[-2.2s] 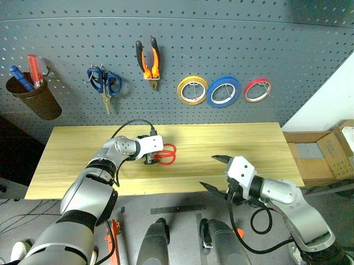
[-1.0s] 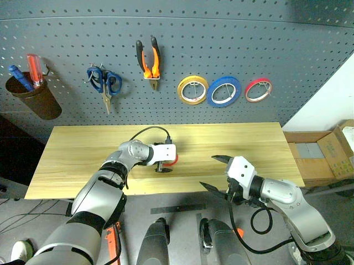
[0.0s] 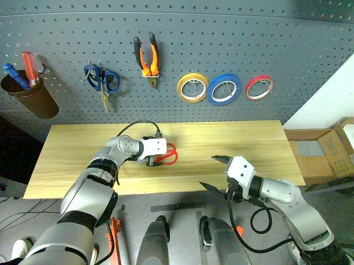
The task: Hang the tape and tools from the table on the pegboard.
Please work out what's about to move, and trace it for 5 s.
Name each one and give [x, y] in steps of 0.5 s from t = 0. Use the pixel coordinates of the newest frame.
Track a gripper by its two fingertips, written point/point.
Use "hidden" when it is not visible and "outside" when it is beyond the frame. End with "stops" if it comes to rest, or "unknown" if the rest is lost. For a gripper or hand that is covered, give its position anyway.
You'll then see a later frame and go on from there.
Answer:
red-handled scissors: [161, 155] [161, 155] [160, 155] [161, 155] [161, 155] [163, 154] [165, 154] [166, 154] [168, 155] [172, 157] [168, 154]
orange and black screwdriver: hidden [113, 159] hidden hidden [113, 159] hidden hidden hidden hidden [119, 151] [115, 153]
left gripper: [156, 140]/[164, 163] [171, 145]/[178, 169] [165, 138]/[173, 162] [166, 141]/[173, 165] [166, 144]/[173, 167] [168, 139]/[174, 163] [169, 136]/[175, 160] [171, 137]/[178, 159] [172, 137]/[180, 159] [177, 136]/[185, 158] [170, 130]/[179, 151]

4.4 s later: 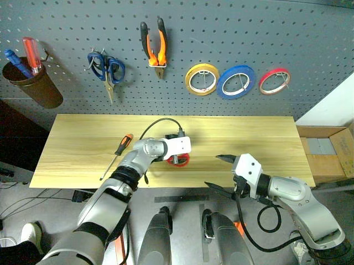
red-handled scissors: [173, 157] [169, 155] [164, 152] [165, 151] [168, 150] [170, 149] [170, 147] [170, 147] [169, 147] [166, 147] [162, 152]
orange and black screwdriver: [119, 151] [115, 153] [111, 155] [112, 153] [116, 151] [118, 149] stops
left gripper: [179, 137]/[186, 160] [171, 131]/[181, 152] [164, 125]/[175, 145] [156, 133]/[175, 150] [143, 149]/[168, 161] [138, 156]/[164, 164] [141, 152]/[167, 159] [146, 155]/[168, 162] [153, 158]/[166, 162] [156, 161]/[160, 162] [152, 165]/[156, 166]
right gripper: [216, 156]/[204, 182] [217, 156]/[205, 182] [218, 156]/[206, 182] [214, 153]/[203, 180] [212, 153]/[202, 181] [211, 153]/[202, 181] [211, 152]/[201, 180] [211, 152]/[202, 180] [212, 153]/[202, 181] [212, 152]/[202, 179] [212, 147]/[200, 173]

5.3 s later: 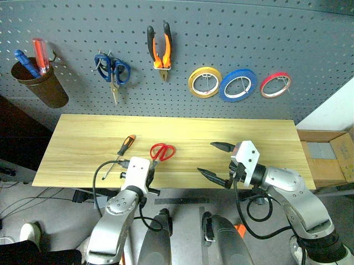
red-handled scissors: [159, 156] [155, 160] [157, 162] [157, 162] [157, 162] [155, 158] [148, 154] [136, 143] [111, 110] [125, 97] [127, 105]
orange and black screwdriver: [122, 151] [120, 152] [120, 152] [120, 152] [120, 152] [120, 152] [120, 154] [124, 158] [133, 165] [134, 168] [134, 168]
left gripper: [149, 168]/[154, 169] [147, 171]/[152, 173] [144, 174]/[153, 177] [143, 169]/[159, 174] [144, 166]/[157, 171] [148, 168]/[153, 169] [142, 166]/[146, 167] [132, 156]/[137, 157] [110, 125]/[115, 126] [124, 113]/[129, 113] [127, 120]/[132, 120]
right gripper: [210, 144]/[197, 168] [207, 148]/[196, 173] [206, 148]/[196, 175] [206, 149]/[197, 175] [207, 150]/[197, 176] [207, 150]/[197, 176] [209, 143]/[197, 168] [208, 131]/[194, 156] [205, 107]/[187, 133] [204, 101]/[185, 125] [206, 103]/[187, 126]

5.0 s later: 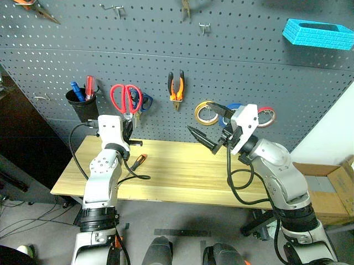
red-handled scissors: [127, 105] [136, 108] [134, 109] [128, 106] [119, 93] [108, 82] [106, 79] [108, 83] [118, 88] [132, 90] [130, 88]
orange and black screwdriver: [134, 168] [132, 168] [132, 168] [131, 167] [127, 161] [122, 154] [119, 151] [111, 144] [84, 131] [34, 32] [39, 15]
left gripper: [127, 120]/[132, 120] [134, 122]/[139, 123] [130, 122]/[139, 123] [114, 127]/[141, 128] [103, 149]/[129, 151] [115, 144]/[135, 150] [119, 141]/[129, 144] [110, 132]/[118, 133] [79, 115]/[87, 115] [29, 20]/[36, 19] [34, 6]/[42, 5]
right gripper: [206, 103]/[187, 126] [207, 105]/[188, 128] [207, 105]/[188, 128] [204, 109]/[185, 132] [187, 123]/[171, 147] [175, 125]/[160, 147] [180, 122]/[163, 143] [188, 113]/[169, 134] [193, 103]/[174, 124] [179, 82]/[156, 105] [168, 69]/[144, 92]

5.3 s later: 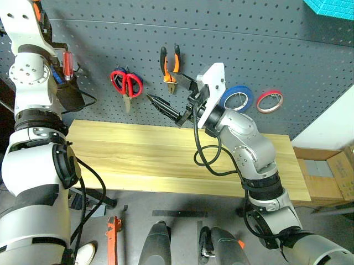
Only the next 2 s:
red-handled scissors: [126, 87] [113, 81] [116, 81] [118, 81] [121, 81]
orange and black screwdriver: [43, 23] [51, 52] [54, 58] [58, 64] [59, 68]
left gripper: [38, 13]/[45, 12] [46, 42]/[54, 41] [51, 53]/[72, 52] [55, 64]/[90, 63] [79, 82]/[122, 81]
right gripper: [169, 73]/[146, 94] [174, 77]/[152, 98] [180, 81]/[157, 101] [186, 85]/[163, 104] [194, 92]/[173, 110]

